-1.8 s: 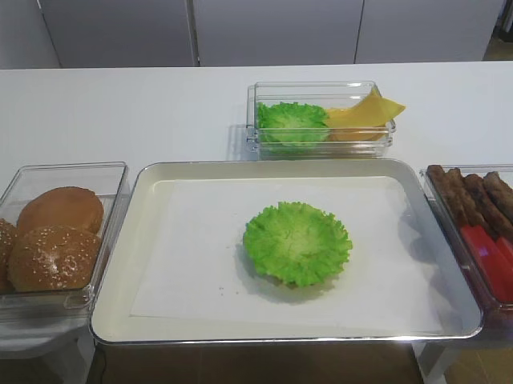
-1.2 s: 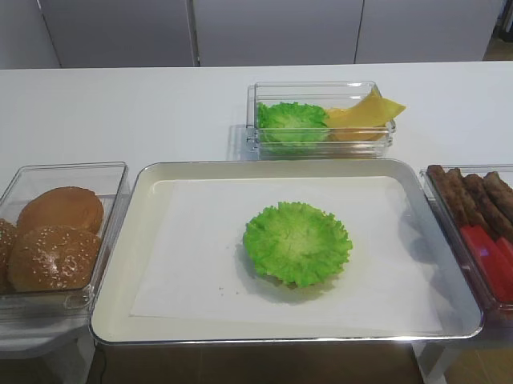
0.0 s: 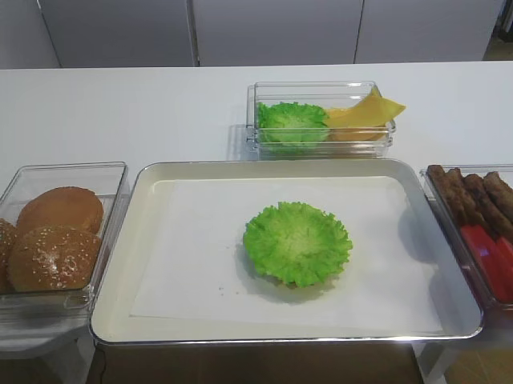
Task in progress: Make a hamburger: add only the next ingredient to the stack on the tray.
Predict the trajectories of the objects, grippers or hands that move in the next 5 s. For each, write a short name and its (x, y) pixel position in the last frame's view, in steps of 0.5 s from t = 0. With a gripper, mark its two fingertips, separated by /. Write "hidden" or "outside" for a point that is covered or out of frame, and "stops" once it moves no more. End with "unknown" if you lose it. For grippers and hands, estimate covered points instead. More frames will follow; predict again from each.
red tomato slice: (489, 261) (489, 261) (489, 261) (489, 261) (489, 261) (489, 261) (490, 259) (491, 254) (487, 235) (471, 196) (414, 180)
robot's right gripper: outside outside outside (451, 230)/(493, 215) (452, 233)/(484, 220) (468, 257)/(498, 245) (478, 249)/(494, 242) (483, 247)/(490, 244) (487, 229)/(494, 226) (488, 163)/(496, 161) (459, 104)/(467, 102)

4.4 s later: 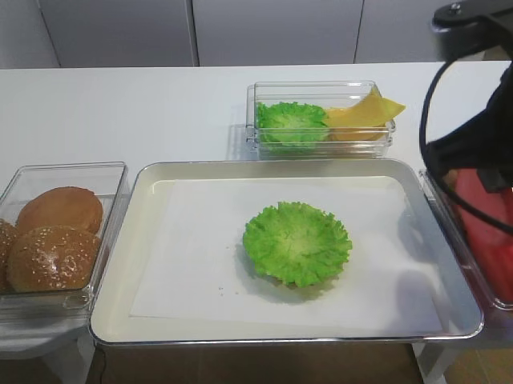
red tomato slice: (483, 199) (426, 184) (369, 168) (333, 193) (328, 207) (321, 221) (314, 235) (312, 240) stops
green lettuce leaf: (297, 243) (297, 243) (297, 243) (297, 243) (297, 243) (301, 241) (305, 239) stops
white paper sheet: (286, 254) (286, 254) (286, 254) (286, 254) (286, 254) (290, 252) (294, 249) stops
robot's right gripper: (491, 179)/(499, 177) (471, 110)/(478, 107) (364, 146)/(370, 142) (326, 174)/(331, 171) (320, 190)/(324, 186) (312, 202)/(317, 198) (295, 222)/(325, 203) (305, 204)/(348, 184) (456, 145)/(507, 140) outside outside

